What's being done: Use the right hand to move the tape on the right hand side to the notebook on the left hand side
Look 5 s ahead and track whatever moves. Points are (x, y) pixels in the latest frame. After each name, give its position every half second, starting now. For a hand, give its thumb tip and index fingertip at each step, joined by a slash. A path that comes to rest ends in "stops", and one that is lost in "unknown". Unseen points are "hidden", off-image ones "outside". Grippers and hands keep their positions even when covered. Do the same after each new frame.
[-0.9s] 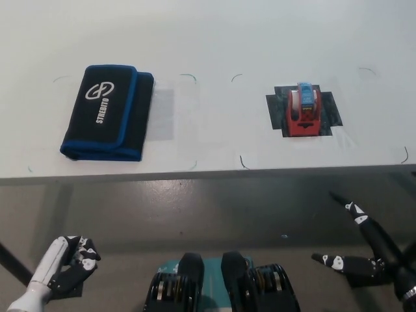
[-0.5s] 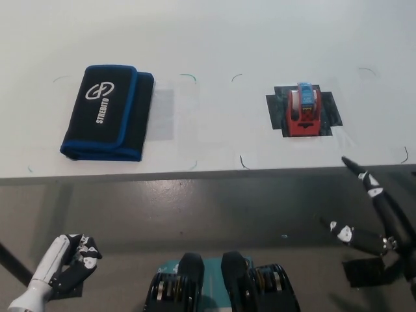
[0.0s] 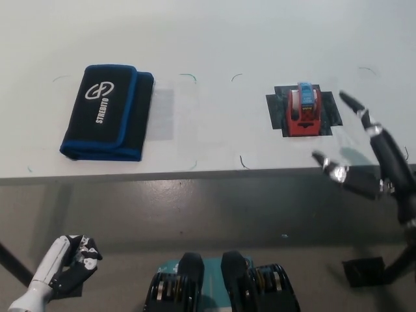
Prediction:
red tape dispenser: (304, 111) (304, 111) (304, 111) (304, 111) (299, 111) (280, 113) (258, 117) (246, 119) (214, 129) (190, 136) (185, 138)
left robot hand: (101, 258)/(86, 239) (101, 257)/(86, 238) (101, 256)/(86, 237) (98, 253)/(83, 234) (97, 251)/(81, 232) (98, 250)/(82, 230) (101, 246)/(85, 226) (103, 242)/(88, 222) (105, 239)/(90, 219) (106, 237)/(91, 216) (107, 236)/(91, 215)
right robot hand: (313, 153)/(340, 93) (312, 87)/(334, 41) (302, 90)/(316, 54) (295, 99)/(310, 71) (287, 102)/(303, 78) (263, 104)/(280, 80) (236, 109)/(256, 82) (220, 114)/(243, 84) (186, 129)/(208, 95) (161, 140)/(183, 102) (157, 142)/(178, 104)

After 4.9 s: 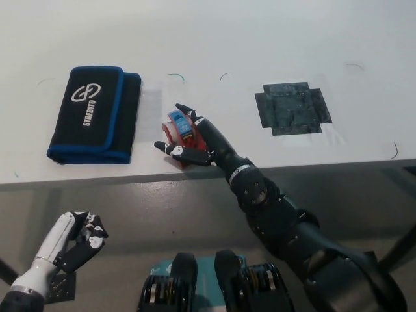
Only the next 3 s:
red tape dispenser: (184, 138) (190, 138) (198, 139) stops
right robot hand: (155, 143)/(176, 105) (164, 140)/(183, 103) (196, 133)/(213, 88) (237, 147)/(252, 97) (285, 192)/(301, 135) (302, 240)/(317, 179) (300, 240)/(316, 182)

